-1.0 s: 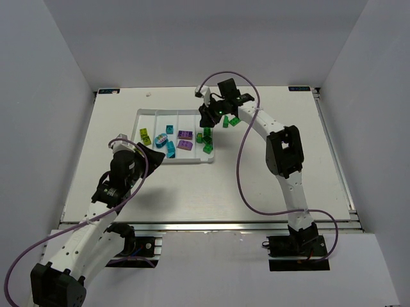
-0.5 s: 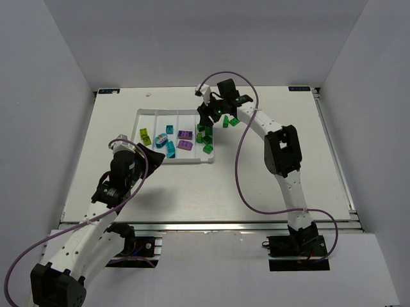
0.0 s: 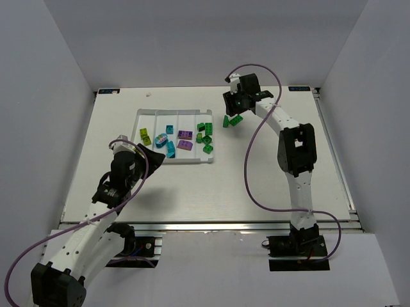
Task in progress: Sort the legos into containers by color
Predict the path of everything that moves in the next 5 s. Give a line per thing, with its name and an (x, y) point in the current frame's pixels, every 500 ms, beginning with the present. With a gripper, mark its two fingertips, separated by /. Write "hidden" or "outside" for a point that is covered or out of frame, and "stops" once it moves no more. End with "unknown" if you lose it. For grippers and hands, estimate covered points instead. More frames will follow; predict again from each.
narrow green lego: (225, 122) (225, 122) (225, 122) (223, 122) (207, 108) (207, 116) stops
right gripper: (227, 115)/(233, 116) (222, 117)/(229, 119) (223, 124)/(229, 124) (223, 125)/(227, 126) (207, 112)/(212, 115) (205, 120)/(214, 120) (224, 124)/(233, 120) (231, 120)/(241, 117) (226, 123)/(236, 123) (224, 124)/(234, 123) (228, 118)/(237, 120)

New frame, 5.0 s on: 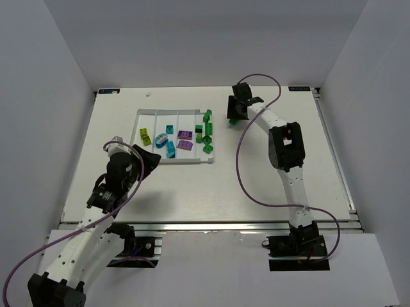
green rectangular lego: (235, 120) (236, 120) (236, 121) (218, 126) (209, 136) (206, 140) stops
left gripper: (161, 155)/(135, 145) (163, 154)/(136, 143) (161, 154)/(135, 143) (160, 153)/(132, 143) (158, 154)/(129, 145) (164, 141)/(134, 131) (179, 122)/(149, 107) (187, 125)/(156, 108) (185, 130)/(153, 115) (184, 133)/(151, 117) (183, 133)/(151, 119)
right gripper: (228, 118)/(237, 120) (231, 120)/(240, 120) (233, 125)/(240, 125) (217, 131)/(221, 134) (206, 133)/(215, 134) (224, 128)/(236, 126) (261, 125)/(275, 122) (269, 137)/(283, 136) (271, 140)/(285, 140) (272, 145)/(286, 146) (272, 148)/(286, 148)

